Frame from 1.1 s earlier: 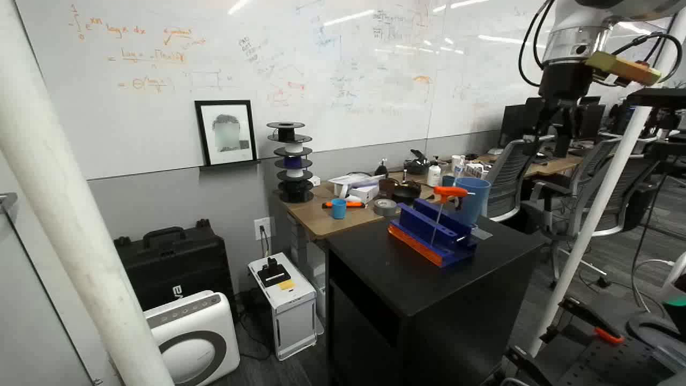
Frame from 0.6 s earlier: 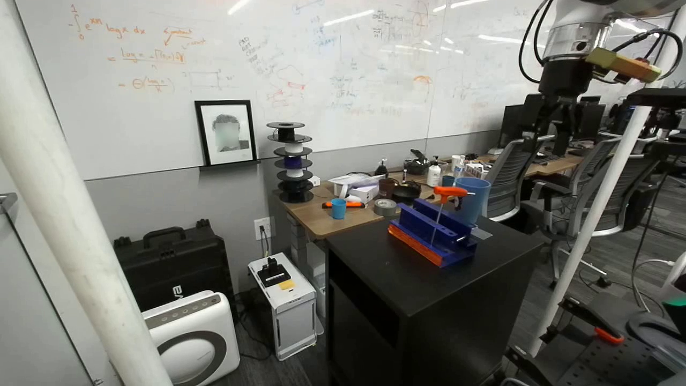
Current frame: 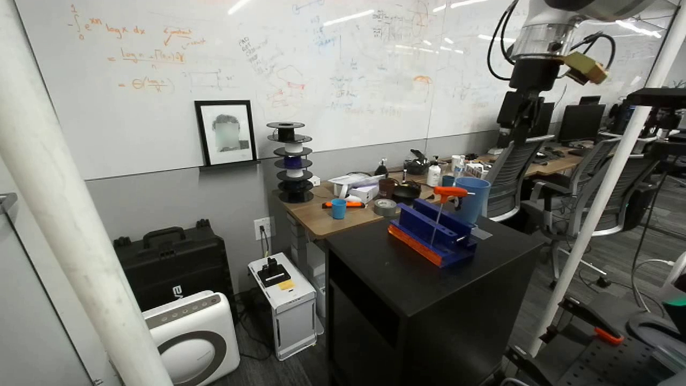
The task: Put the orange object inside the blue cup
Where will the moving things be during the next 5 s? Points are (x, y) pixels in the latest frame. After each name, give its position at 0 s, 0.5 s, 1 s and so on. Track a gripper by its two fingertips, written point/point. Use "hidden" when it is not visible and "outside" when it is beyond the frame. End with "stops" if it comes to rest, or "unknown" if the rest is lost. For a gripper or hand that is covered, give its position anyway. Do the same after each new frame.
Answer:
orange T-handle hex key: (446, 204) (446, 204) (446, 204) (446, 204) (445, 203) (439, 199) (438, 172) (447, 129) (474, 109) (490, 132) (491, 160)
gripper: (518, 146)/(503, 149) (470, 158)/(469, 162) (445, 168)/(456, 174) (435, 183)/(453, 191) (442, 198)/(452, 203) (444, 197)/(447, 200) (443, 172)/(446, 175) (445, 120)/(446, 123) (481, 108)/(481, 110) (494, 134)/(493, 135) (496, 146)/(493, 150)

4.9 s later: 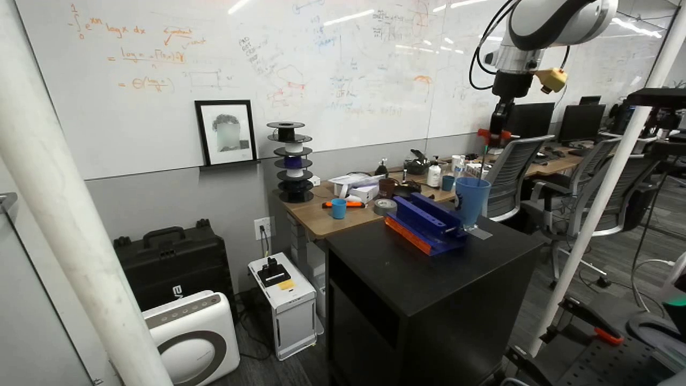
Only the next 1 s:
orange T-handle hex key: (491, 148) (490, 189) (490, 189)
gripper: (495, 145)/(493, 148) (500, 142)/(493, 150) (515, 120)/(503, 128)

